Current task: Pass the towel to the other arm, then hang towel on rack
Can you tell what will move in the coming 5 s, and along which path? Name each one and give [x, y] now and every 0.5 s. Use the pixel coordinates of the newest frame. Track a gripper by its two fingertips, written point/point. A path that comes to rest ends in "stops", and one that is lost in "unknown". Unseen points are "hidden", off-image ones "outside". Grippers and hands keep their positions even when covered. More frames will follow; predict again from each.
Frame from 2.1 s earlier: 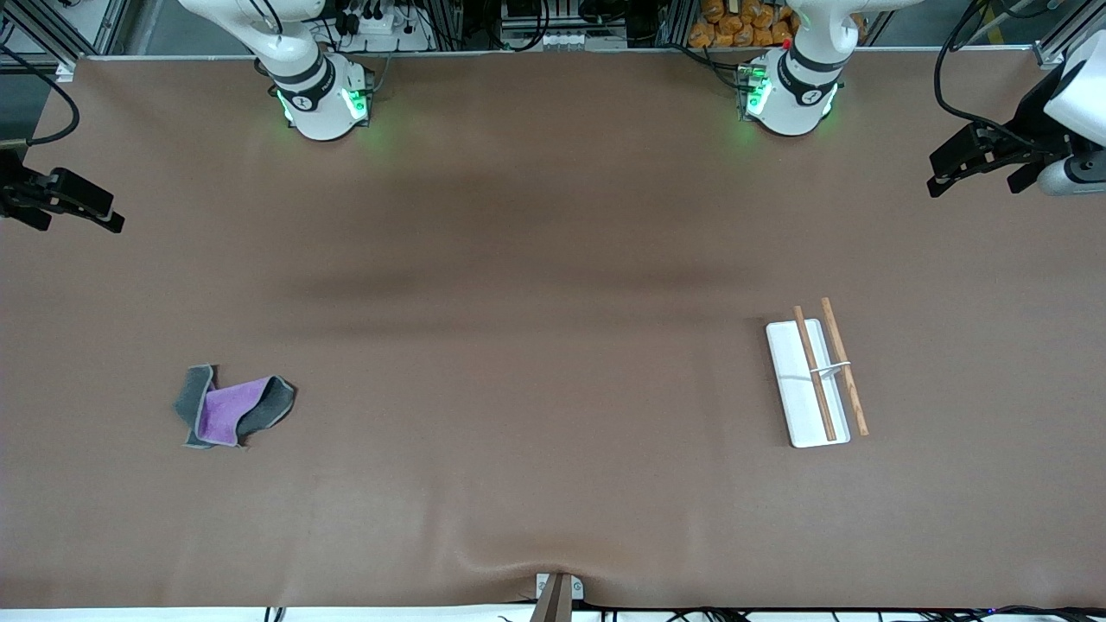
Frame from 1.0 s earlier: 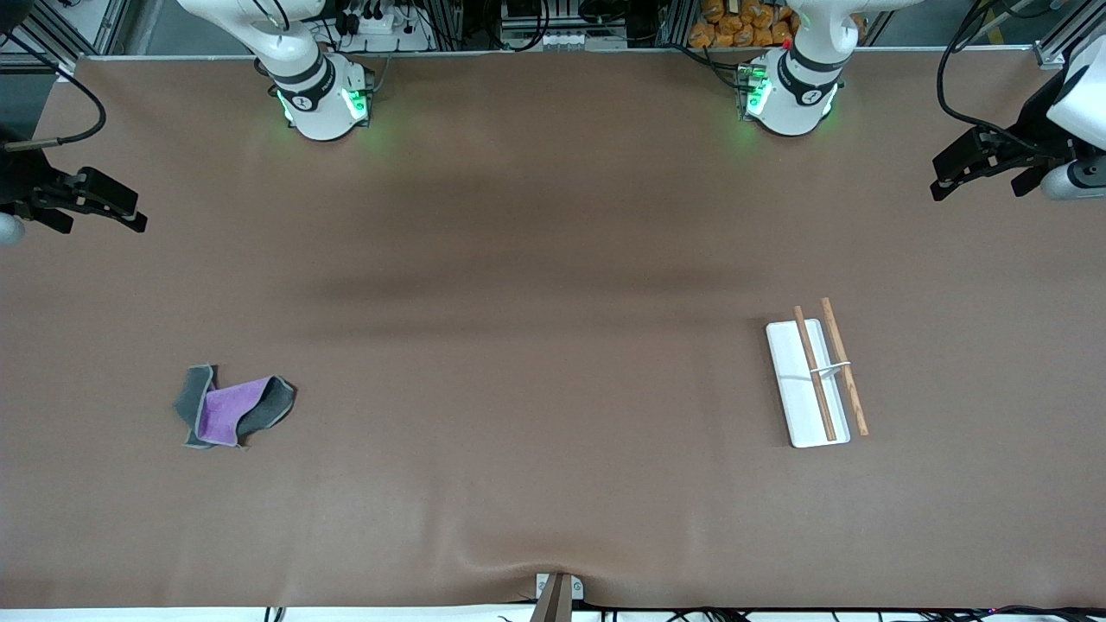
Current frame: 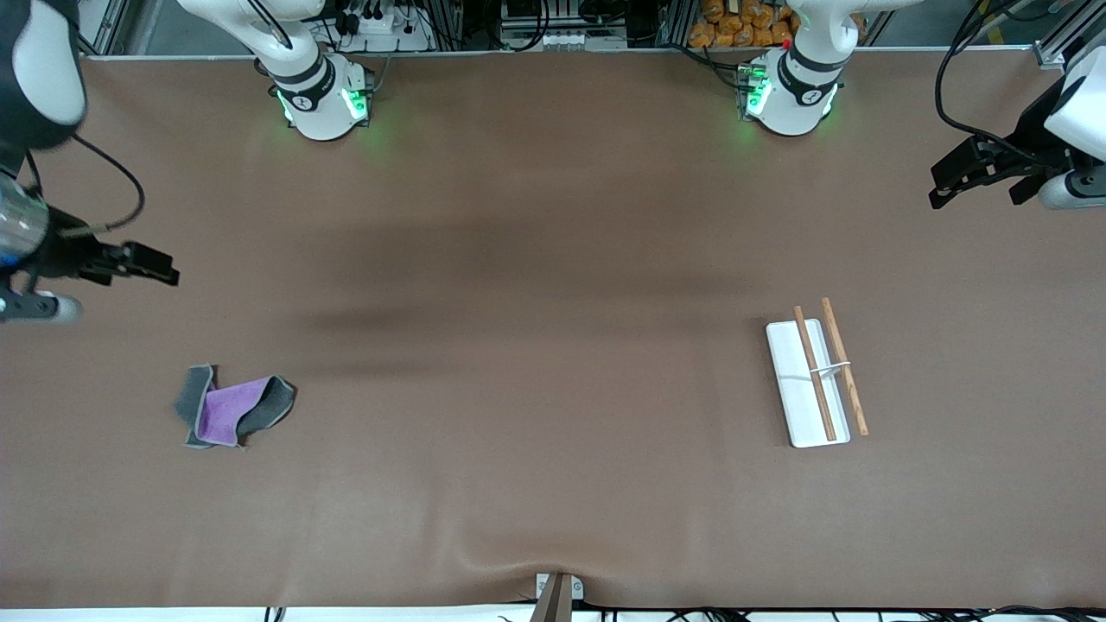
grey and purple towel: [233, 408] [233, 408] [233, 408] [233, 408] [234, 408] [238, 410] [249, 401] [268, 382] [333, 361] [444, 330] [519, 315]
robot's left gripper: [936, 203]/[1009, 198] [935, 214]/[1008, 210] [929, 225]/[1000, 221] [924, 232]/[995, 228] [920, 235]/[991, 231] [919, 235]/[990, 231] [916, 235]/[987, 232] [904, 233]/[975, 232] [876, 250]/[945, 251] [835, 266]/[900, 259] [783, 295]/[839, 280]
robot's right gripper: [113, 279]/[174, 279] [166, 351]/[219, 353] [184, 391]/[231, 396] [206, 405]/[251, 409] [211, 413]/[253, 418] [230, 416]/[240, 418] [243, 414]/[244, 414] [234, 378]/[235, 377] [312, 345]/[314, 344] [430, 303]/[431, 302] [511, 292]/[512, 291]

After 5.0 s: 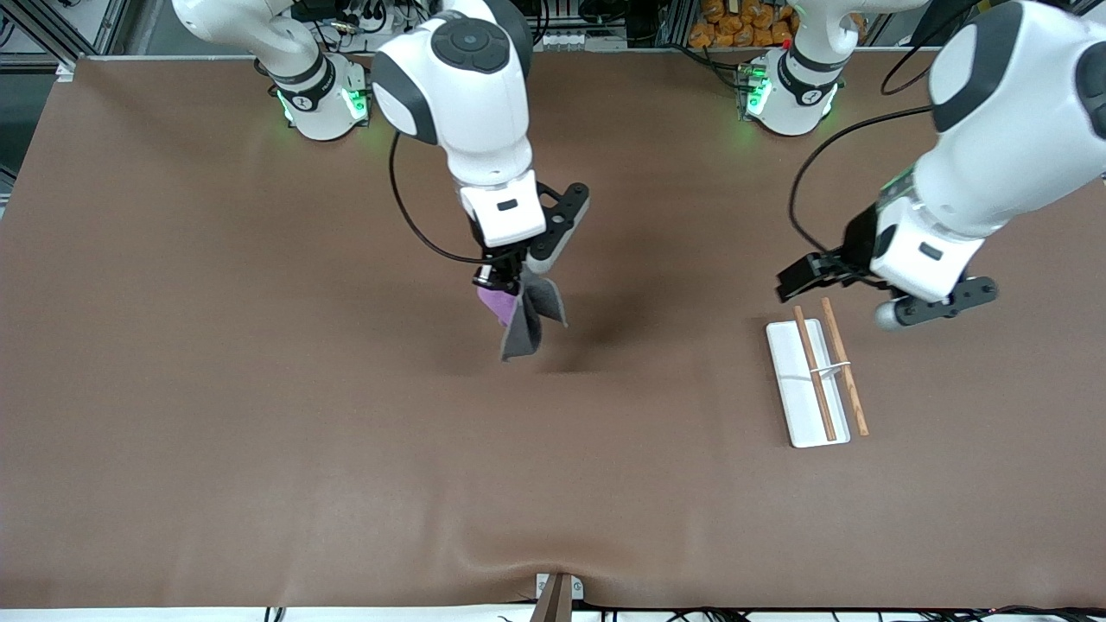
grey and purple towel: [520, 314] [536, 313] [552, 312] [559, 310] [560, 309] [561, 309] [562, 310] [563, 311] [594, 315] [718, 356] [744, 349]
robot's left gripper: [782, 296]/[838, 281] [691, 318]/[741, 298] [596, 337]/[644, 318] [581, 330]/[623, 308] [590, 320]/[613, 293] [597, 316]/[609, 298] [595, 312]/[604, 297] [598, 307]/[599, 306] [643, 315]/[644, 314] [733, 323]/[734, 323] [820, 344]/[821, 344]
robot's right gripper: [512, 292]/[512, 291] [544, 291]/[544, 290] [553, 285]/[554, 284] [553, 285]/[554, 284] [553, 285]/[554, 284] [553, 285]/[554, 284] [553, 285]/[554, 284] [553, 285]/[554, 284] [551, 288]/[558, 280] [519, 309]/[555, 268] [351, 357]/[408, 321]

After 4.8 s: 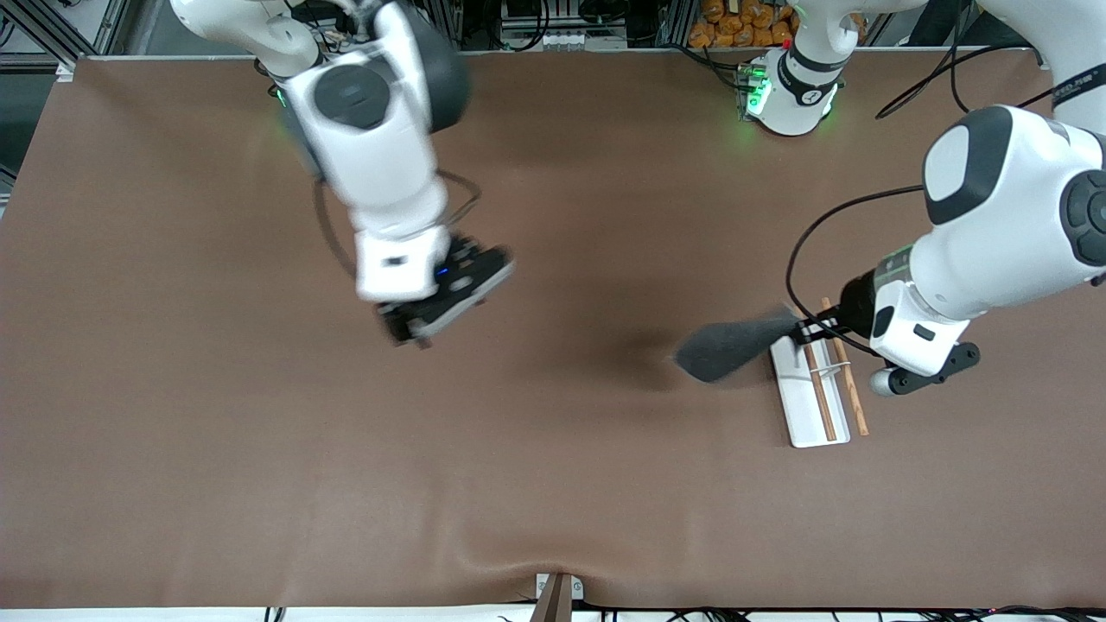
grey and purple towel: [731, 346] [762, 353] [793, 360] [819, 366] [831, 363] [837, 361] [835, 361] [833, 361] [819, 363] stops
robot's left gripper: [797, 336]/[798, 336] [852, 352]/[853, 352] [863, 349]/[864, 349] [891, 352]/[892, 352] [926, 353]/[927, 353] [933, 353]/[934, 353] [934, 356]/[935, 355] [931, 357]/[961, 352] [950, 357]/[1000, 351] [998, 338]/[1062, 344] [1027, 312]/[1100, 314]
robot's right gripper: [430, 341]/[479, 300] [252, 358]/[317, 330] [109, 298]/[183, 283] [47, 236]/[120, 235] [53, 210]/[123, 217] [50, 203]/[120, 211] [45, 197]/[118, 196] [17, 206]/[91, 206] stops

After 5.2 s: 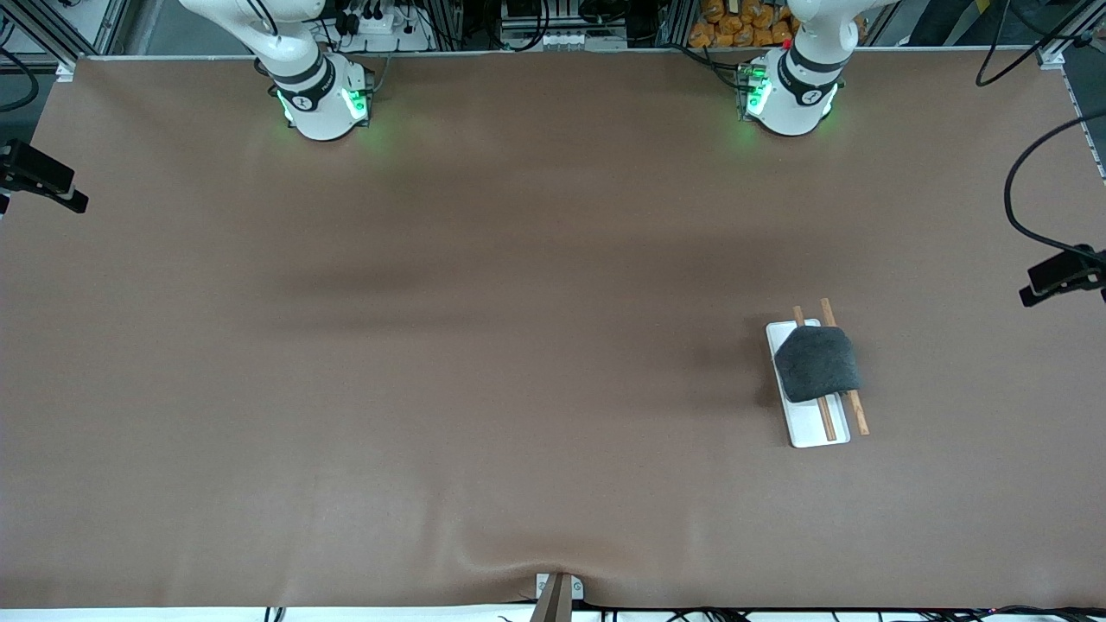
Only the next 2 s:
robot's left gripper: [1027, 299]/[1103, 297] [1019, 264]/[1098, 259] [991, 251]/[1072, 246] [980, 228]/[1061, 223] [976, 201]/[1055, 197]

